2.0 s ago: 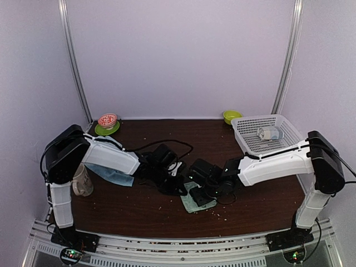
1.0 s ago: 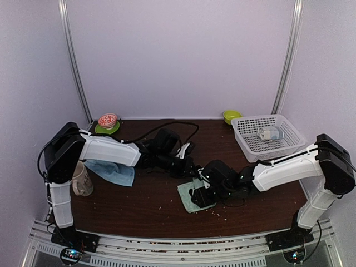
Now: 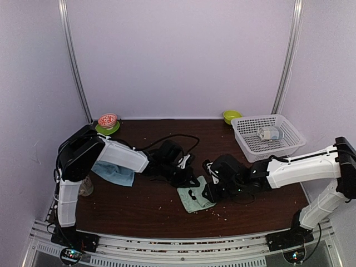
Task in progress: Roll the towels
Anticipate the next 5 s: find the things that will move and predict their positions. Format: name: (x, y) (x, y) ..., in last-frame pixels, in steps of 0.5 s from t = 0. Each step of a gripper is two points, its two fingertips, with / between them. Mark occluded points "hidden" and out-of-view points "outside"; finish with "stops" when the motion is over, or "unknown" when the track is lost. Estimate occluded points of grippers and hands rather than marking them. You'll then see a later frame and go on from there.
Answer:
robot's left gripper: (198, 185)/(198, 185) (197, 187)/(197, 187) (195, 188)/(195, 188) (194, 188)/(194, 188) (192, 190)/(192, 190) (191, 190)/(191, 190) (191, 190)/(191, 190) (181, 195)/(182, 195) (181, 191)/(182, 191) (190, 187)/(190, 187) (190, 190)/(190, 190)
robot's right gripper: (203, 195)/(208, 193) (201, 203)/(208, 200) (207, 187)/(218, 186) (207, 191)/(216, 192) (200, 195)/(208, 195) (197, 194)/(205, 198) (198, 199)/(199, 199) (207, 186)/(208, 186) (207, 190)/(208, 190) stops

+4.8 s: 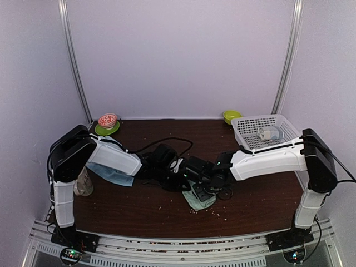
light green towel: (199, 194) (199, 195) (198, 195) (197, 194) (197, 193) (197, 192) (192, 192) (188, 193) (185, 193) (181, 193) (179, 194)
robot's left gripper: (191, 189)/(191, 189) (184, 190)/(184, 190) (192, 185)/(192, 185) (193, 188)/(193, 188) (195, 187)/(195, 187) (195, 186)/(195, 186) (187, 189)/(189, 188) (181, 183)/(183, 183) (174, 189)/(174, 189) (172, 193)/(172, 193) (172, 193)/(172, 193)
robot's right gripper: (205, 191)/(206, 191) (204, 191)/(205, 191) (204, 191)/(205, 191) (198, 194)/(202, 192) (206, 184)/(214, 183) (205, 187)/(215, 189) (199, 188)/(209, 189) (196, 188)/(207, 189) (194, 189)/(205, 189) (188, 188)/(198, 188) (181, 189)/(192, 189)

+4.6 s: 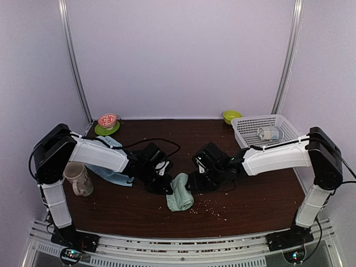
light green towel: (180, 194) (178, 194) (177, 194) (176, 195) (176, 195) (176, 195) (176, 195) (175, 196) (174, 197) stops
robot's left gripper: (172, 193)/(172, 193) (173, 193)/(173, 193) (172, 194)/(172, 194) (163, 188)/(165, 188) (173, 187)/(174, 187) (179, 186)/(179, 186) (177, 187)/(177, 187) (173, 190)/(173, 190) (170, 191)/(170, 191) (163, 192)/(165, 192) (167, 186)/(169, 186)
robot's right gripper: (186, 188)/(197, 188) (179, 189)/(190, 189) (175, 193)/(186, 192) (173, 194)/(185, 193) (173, 194)/(185, 193) (178, 191)/(189, 190) (174, 202)/(179, 201) (170, 207)/(179, 203) (171, 198)/(179, 196) (169, 206)/(176, 204) (168, 207)/(175, 204)

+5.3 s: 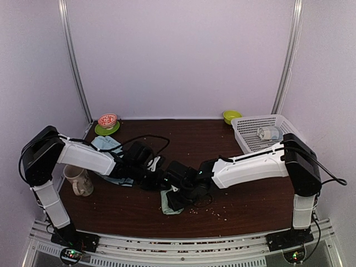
light green towel: (172, 197) (172, 197) (171, 197) (169, 197) (168, 197) (190, 172) (237, 128) (270, 130) (271, 132) (273, 135) (274, 137)
robot's left gripper: (170, 188)/(170, 188) (170, 189)/(170, 189) (167, 190)/(167, 190) (165, 191)/(165, 191) (164, 191)/(164, 191) (156, 192)/(156, 192) (155, 162)/(156, 162) (157, 169)/(158, 169) (160, 174)/(161, 174) (166, 173)/(167, 172) (165, 171)/(166, 171)
robot's right gripper: (169, 207)/(177, 204) (172, 200)/(188, 197) (169, 194)/(185, 197) (162, 197)/(178, 199) (163, 201)/(171, 202) (172, 198)/(175, 199) (233, 130)/(236, 131) (267, 125)/(269, 127) (273, 127)/(274, 129) (275, 132)/(277, 134) (274, 136)/(276, 137)

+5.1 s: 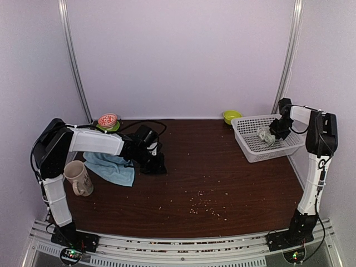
robot's left gripper: (165, 172)/(166, 172) (165, 173)/(166, 173) (165, 173)/(166, 173) (166, 173)/(167, 173) (166, 173)/(167, 173) (166, 174)/(167, 174) (166, 174)/(167, 174) (166, 175)/(167, 174) (145, 154)/(154, 153) (121, 156)/(131, 155) (118, 160)/(126, 160)
robot's right gripper: (274, 136)/(276, 137) (272, 136)/(278, 141) (271, 136)/(281, 144) (278, 133)/(287, 141) (283, 136)/(286, 140) (280, 138)/(283, 141) (277, 134)/(284, 143) (280, 122)/(289, 131) (236, 104)/(249, 109) (217, 158)/(230, 157) (221, 149)/(234, 148)

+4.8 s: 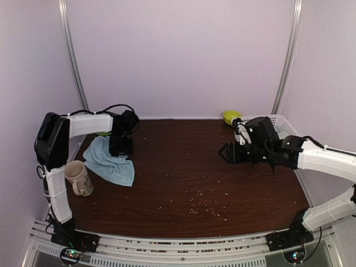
light blue towel: (110, 162) (110, 162) (175, 143) (185, 174) (189, 188) (190, 188) (190, 188) (190, 188) (188, 186) (173, 165) (164, 174)
robot's left gripper: (118, 156)/(128, 156) (125, 161)/(125, 161) (179, 110)/(180, 110) (156, 167)/(157, 167) (145, 180)/(158, 179) (204, 188)/(216, 196) (216, 207)/(224, 220) (218, 210)/(224, 222) (217, 215)/(217, 215) (163, 136)/(164, 136) (149, 148)/(150, 149)
robot's right gripper: (219, 152)/(232, 152) (225, 144)/(239, 144) (248, 123)/(262, 124) (232, 161)/(244, 160) (220, 171)/(232, 170) (240, 173)/(251, 175) (262, 164)/(273, 169) (264, 167)/(274, 172) (263, 167)/(274, 171) (252, 167)/(261, 170) (222, 178)/(233, 178)

